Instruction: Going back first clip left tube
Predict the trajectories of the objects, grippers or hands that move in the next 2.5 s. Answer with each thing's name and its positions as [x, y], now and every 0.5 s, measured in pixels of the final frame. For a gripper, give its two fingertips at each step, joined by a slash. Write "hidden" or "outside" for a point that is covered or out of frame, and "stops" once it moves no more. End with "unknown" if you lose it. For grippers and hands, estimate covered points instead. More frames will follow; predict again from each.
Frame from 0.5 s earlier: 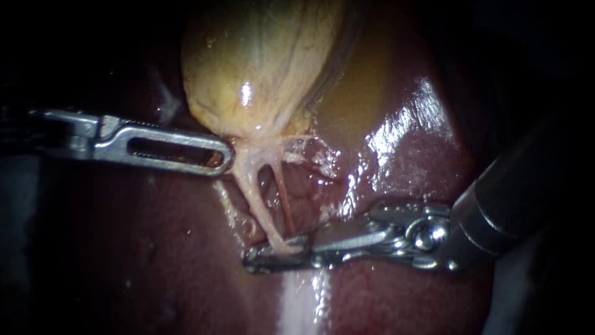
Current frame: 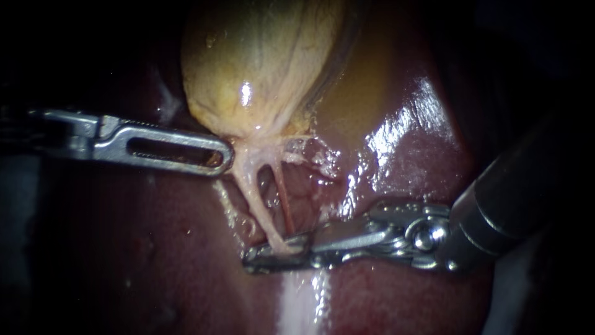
pale pink tube (cystic duct): [261, 211] [261, 211] [261, 210] [261, 210] [266, 210] [277, 211]
left gripper: [231, 159]/[232, 154] [229, 159]/[231, 154] [228, 159]/[230, 154] [228, 159]/[230, 154] [237, 161]/[238, 156] [259, 168]/[261, 162]
right gripper: [246, 253]/[246, 267] [261, 235]/[260, 267] [275, 218]/[273, 268] [324, 184]/[325, 244] [350, 167]/[353, 231] [353, 166]/[357, 229]

